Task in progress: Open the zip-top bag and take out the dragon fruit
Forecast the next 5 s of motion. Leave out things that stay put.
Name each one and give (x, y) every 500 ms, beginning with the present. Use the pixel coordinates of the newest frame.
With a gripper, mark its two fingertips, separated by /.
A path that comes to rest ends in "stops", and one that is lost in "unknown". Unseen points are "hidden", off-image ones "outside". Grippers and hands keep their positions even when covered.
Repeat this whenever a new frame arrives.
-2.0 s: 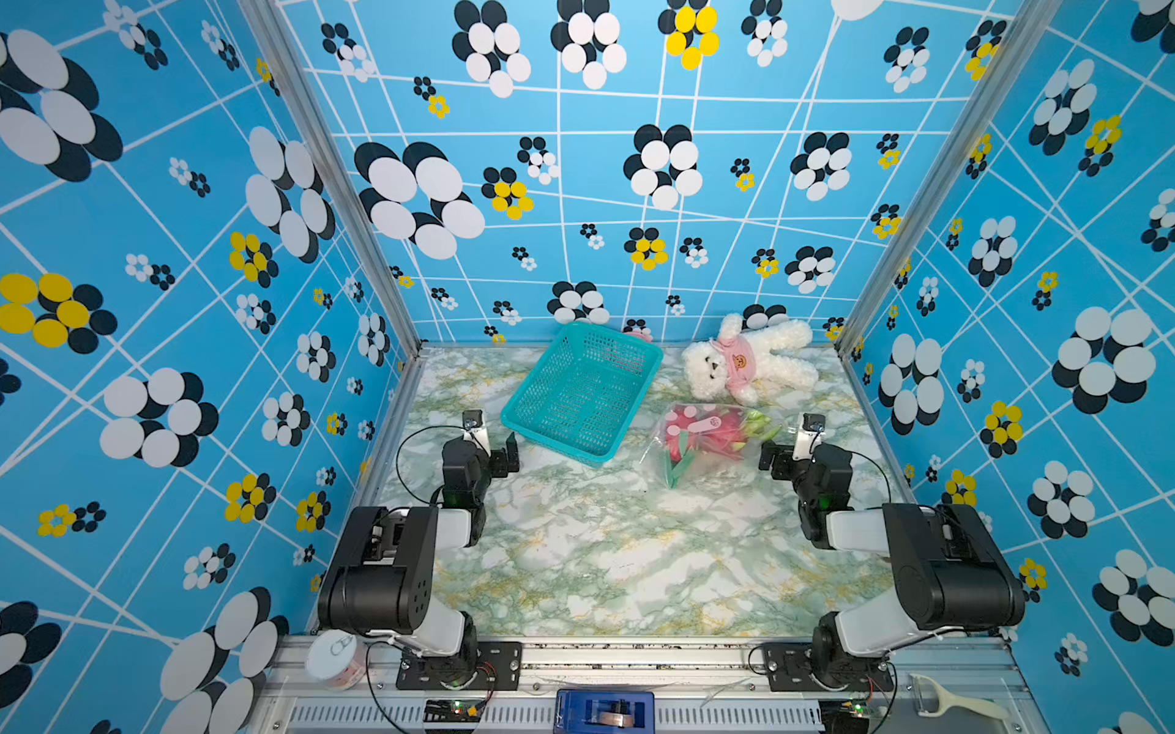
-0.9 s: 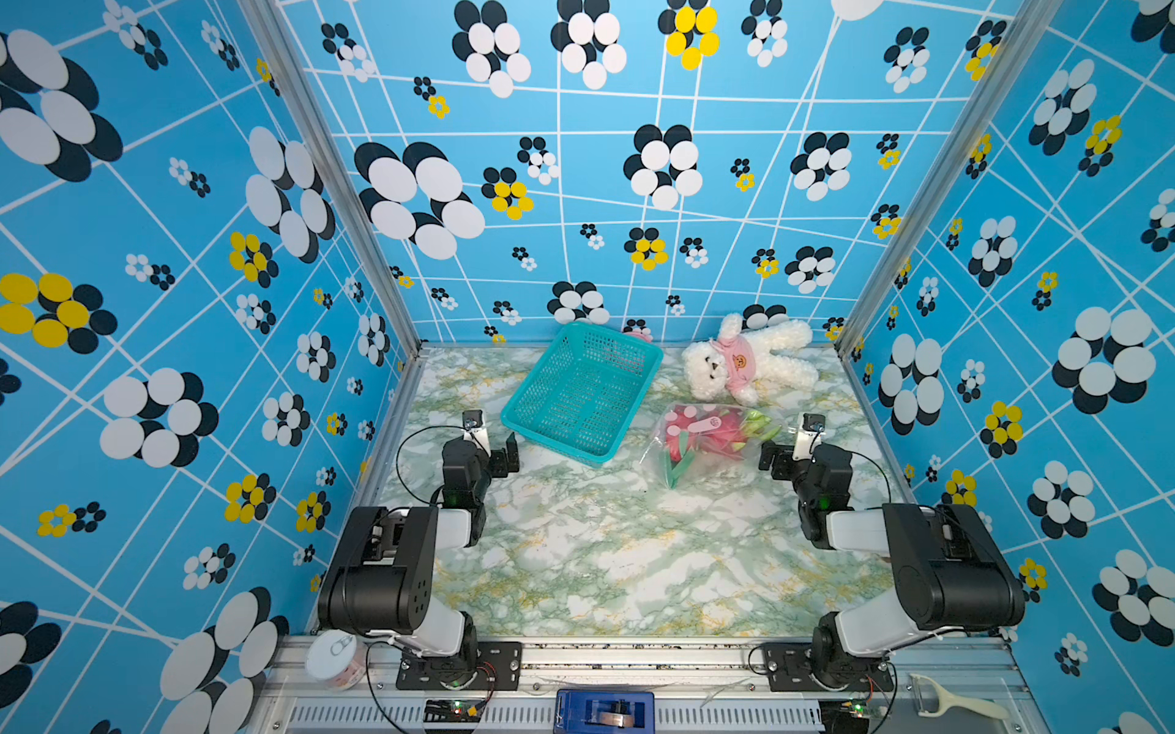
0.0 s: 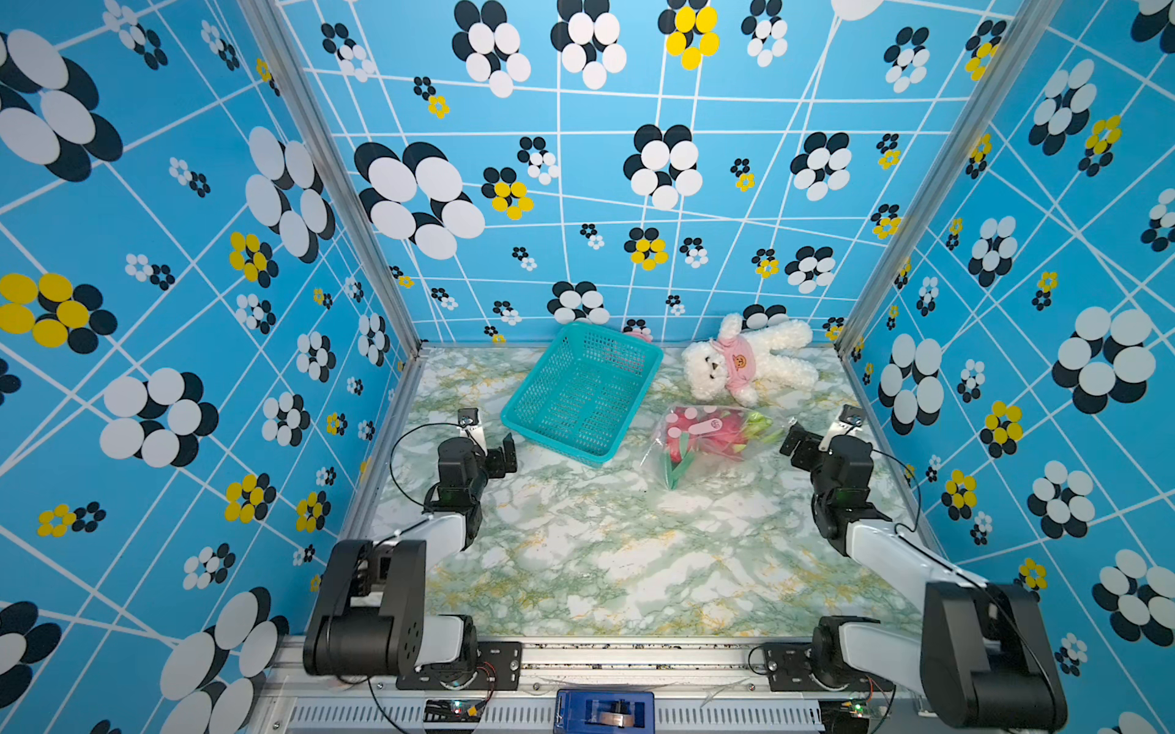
clear zip-top bag: (709, 442) (716, 444) (716, 444) (716, 444) (719, 455) (727, 479) (731, 492) stops
pink dragon fruit with long green stem: (723, 431) (727, 442) (727, 442) (727, 442) (733, 454) (742, 485) (747, 498) stops
pink dragon fruit: (685, 433) (688, 439) (688, 439) (688, 439) (696, 447) (710, 471) (724, 492) stops
robot's left gripper: (466, 437)/(510, 436) (473, 419)/(522, 412) (512, 451)/(560, 455) (515, 455)/(560, 460) (606, 453)/(641, 492) (689, 427)/(717, 479) (734, 474)/(738, 506) (739, 476)/(742, 497) (727, 441)/(734, 471) (736, 459)/(738, 470) (738, 467)/(738, 468)
robot's right gripper: (795, 423)/(840, 439) (811, 411)/(849, 442) (797, 451)/(810, 475) (793, 450)/(795, 454) (793, 446)/(793, 446) (765, 464)/(765, 465) (751, 474)/(752, 474) (747, 469)/(747, 469) stops

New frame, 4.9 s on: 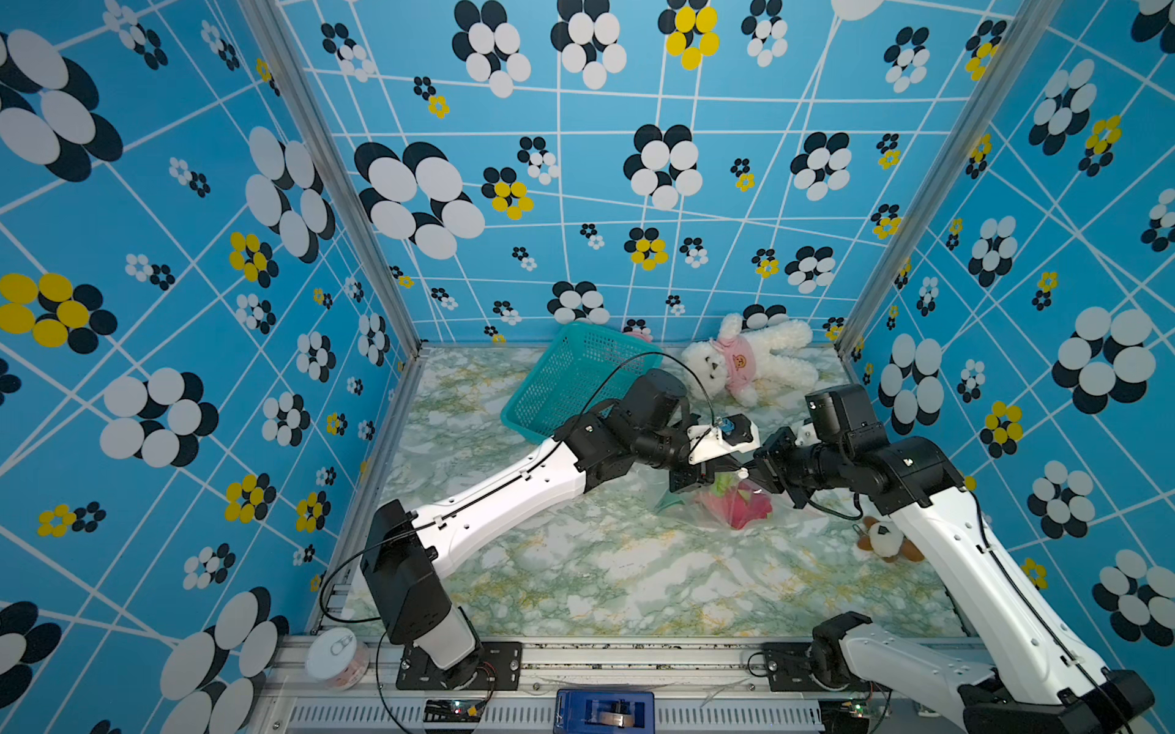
clear zip-top bag: (725, 495) (725, 495) (726, 496) (731, 502) (709, 515) (681, 519) (676, 519) (674, 521) (674, 521) (669, 523) (664, 520)
pink dragon fruit with long green stem: (740, 503) (740, 503) (740, 503) (732, 505) (703, 514) (682, 522) (678, 523) (676, 527) stops
pink dragon fruit: (722, 499) (722, 499) (721, 499) (716, 505) (687, 514) (658, 519) (652, 519) stops
robot's left gripper: (738, 467)/(738, 468) (738, 467)/(738, 472) (738, 472)/(738, 473) (722, 462)/(722, 463) (692, 459)/(693, 460) (668, 468)/(668, 469) (667, 469)/(668, 470) (665, 471)/(665, 472) (658, 470)/(658, 471) (653, 471)/(653, 472) (650, 461)/(651, 462)
robot's right gripper: (741, 469)/(741, 470) (739, 469)/(740, 470) (740, 469)/(740, 470) (753, 431)/(780, 451) (730, 443)/(761, 416) (689, 468)/(702, 434) (677, 476)/(680, 458) (669, 485)/(671, 470) (663, 485)/(667, 460) (654, 490)/(655, 471) (651, 486)/(654, 470)

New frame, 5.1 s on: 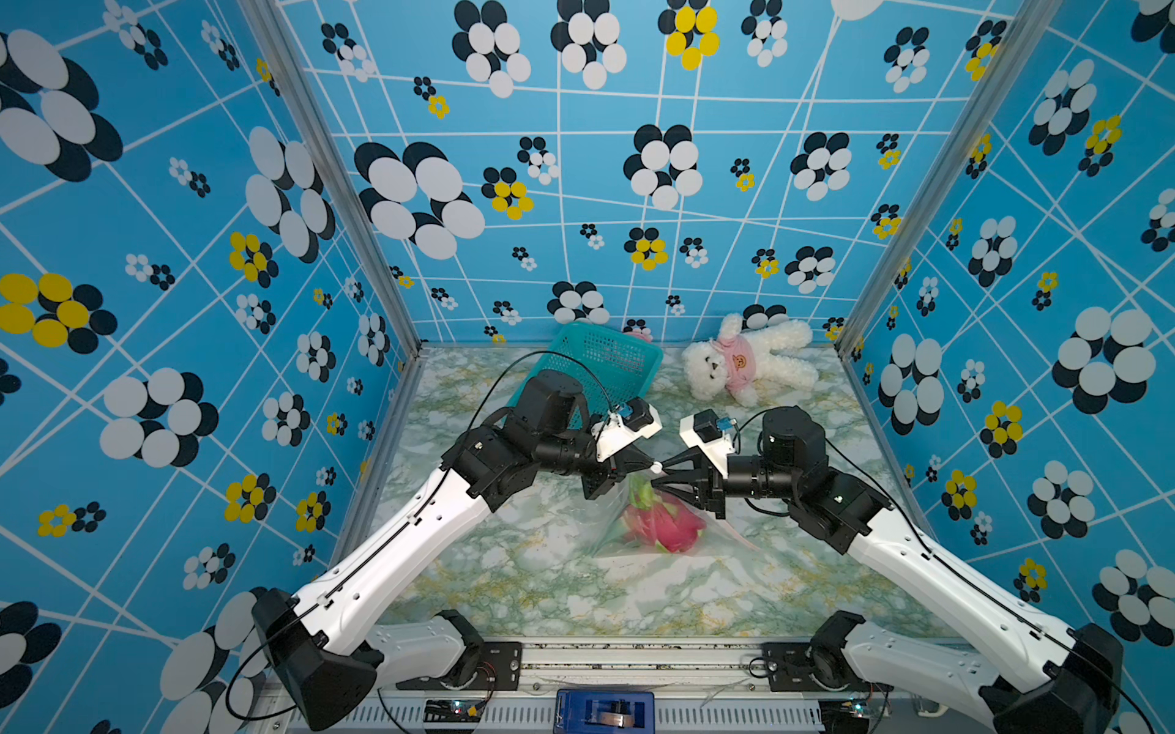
clear zip-top bag: (663, 519) (655, 517) (655, 517) (642, 524) stops
pink dragon fruit with long green stem: (666, 523) (666, 516) (666, 516) (658, 528) (644, 523) (644, 530) (635, 532) stops
pink dragon fruit: (644, 523) (641, 523) (641, 523) (634, 544) (619, 535) stops
robot's left gripper: (651, 462)/(651, 463) (653, 460)/(653, 461) (648, 459)/(648, 460) (599, 449)/(599, 450) (581, 450)/(581, 451) (582, 454)/(582, 455) (587, 465)/(588, 466) stops
robot's right gripper: (652, 483)/(653, 470) (652, 469)/(652, 466) (655, 471)/(655, 468) (683, 500)/(684, 497) (700, 520)/(701, 517) (707, 527)/(708, 524) (700, 535)/(701, 532) (697, 536)/(697, 533) (693, 535)/(694, 530) (697, 543)/(704, 515) (684, 502)/(696, 478)

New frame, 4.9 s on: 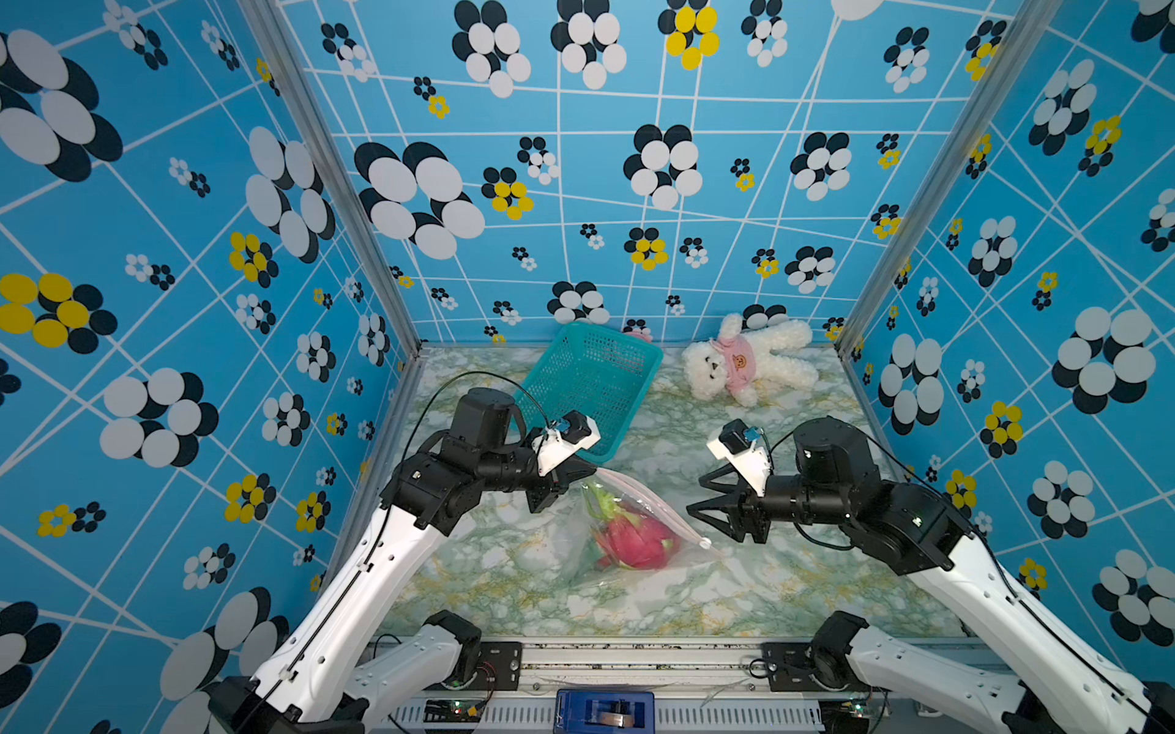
clear zip-top bag: (635, 525) (635, 525) (635, 525) (635, 525) (634, 526) (633, 528) (634, 528) (632, 527) (620, 518) stops
robot's left gripper: (594, 469)/(595, 470) (593, 470)/(594, 471) (592, 470)/(593, 471) (593, 470)/(593, 471) (594, 469)/(594, 470) (596, 470)/(596, 471) (595, 474)/(595, 475) (601, 452)/(601, 453) (565, 425)/(591, 451) (552, 485)/(583, 478) (570, 491)/(602, 482)
robot's right gripper: (689, 510)/(700, 484) (671, 506)/(681, 488) (653, 500)/(659, 489) (644, 498)/(650, 488) (639, 492)/(643, 487) (642, 484)/(647, 478) (651, 482)/(652, 482) (643, 511)/(643, 511) (629, 496)/(630, 496) (611, 493)/(611, 493) (610, 497)/(610, 497)

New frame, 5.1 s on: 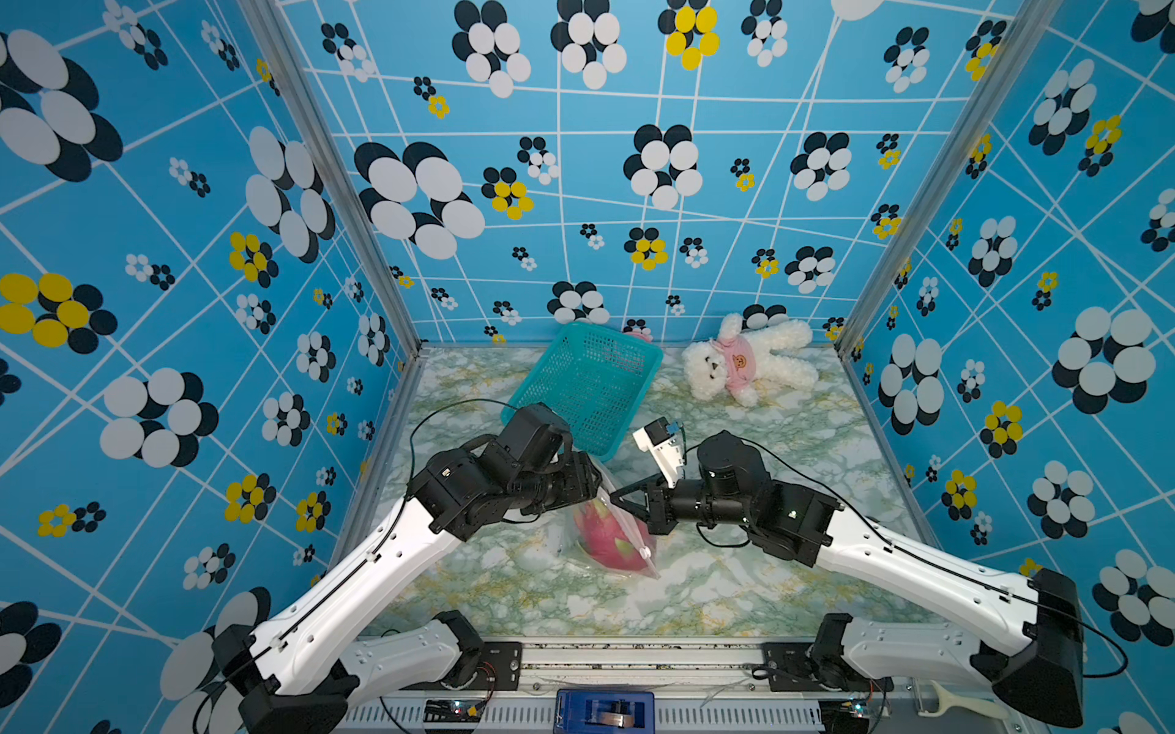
clear zip-top bag: (611, 517) (611, 525) (611, 531) (611, 538) (611, 535) (611, 534) (611, 534) (610, 533) (588, 528) (579, 537) (591, 541)
pink dragon fruit with long green stem: (615, 532) (613, 538) (613, 542) (613, 546) (613, 545) (613, 544) (613, 540) (612, 542) (587, 536) (582, 539) (597, 541)
pink dragon fruit: (604, 532) (602, 539) (603, 545) (604, 551) (604, 552) (604, 551) (604, 550) (603, 553) (578, 550) stops
robot's left gripper: (569, 488)/(601, 478) (578, 485)/(600, 479) (587, 483)/(598, 479) (579, 494)/(603, 493) (575, 504)/(585, 504) (568, 498)/(592, 498) (582, 468)/(608, 473) (557, 500)/(578, 503) (565, 507)/(566, 506) (564, 501)/(565, 501) (624, 488)/(625, 488)
robot's right gripper: (611, 498)/(612, 498) (611, 502)/(611, 502) (617, 506)/(617, 506) (611, 515)/(611, 515) (614, 508)/(614, 508) (616, 506)/(616, 506) (616, 505)/(616, 504) (619, 499)/(619, 498) (616, 495)/(617, 495) (618, 499)/(618, 499) (670, 489)/(686, 482)

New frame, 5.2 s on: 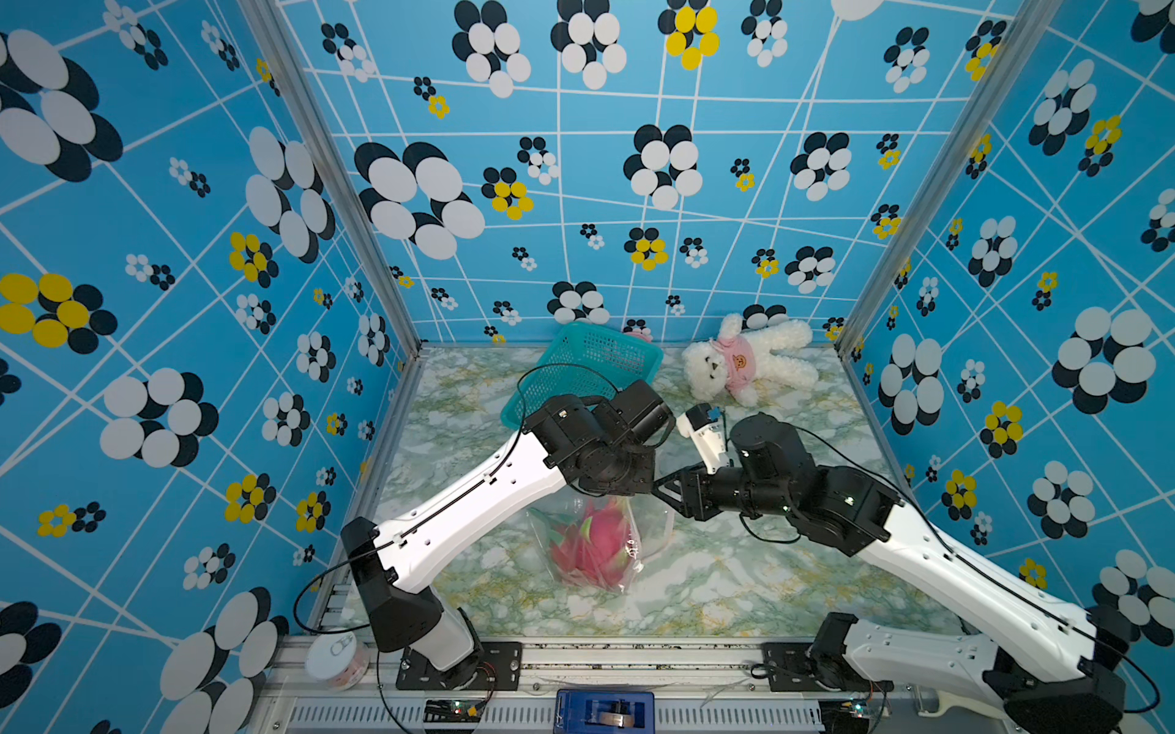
clear zip-top bag: (599, 536) (602, 533) (602, 528) (604, 534) (605, 537) (619, 534) (647, 526) (664, 492) (662, 482) stops
pink dragon fruit with long green stem: (604, 538) (616, 534) (626, 532) (626, 530) (632, 531) (655, 515) (695, 484) (706, 422) (665, 390) (597, 391) (569, 404)
pink dragon fruit: (578, 554) (582, 552) (582, 549) (582, 550) (584, 554) (595, 556) (621, 562) (650, 535) (657, 521) stops
robot's left gripper: (633, 481)/(634, 481) (649, 475)/(650, 475) (625, 463)/(646, 463) (586, 517)/(598, 514) (596, 516)/(606, 514) (588, 525)/(598, 524) (586, 533)/(596, 532) (591, 521)/(618, 520) (592, 467)/(630, 470) (510, 499)/(552, 498) (493, 525)/(539, 520)
robot's right gripper: (652, 488)/(665, 483) (632, 507)/(659, 508) (634, 495)/(658, 503) (624, 494)/(643, 505) (631, 497)/(637, 500) (664, 478)/(670, 479) (709, 451)/(715, 451) (738, 401)/(743, 402) (723, 333)/(727, 335) (605, 361)/(609, 363) (573, 369)/(584, 373)

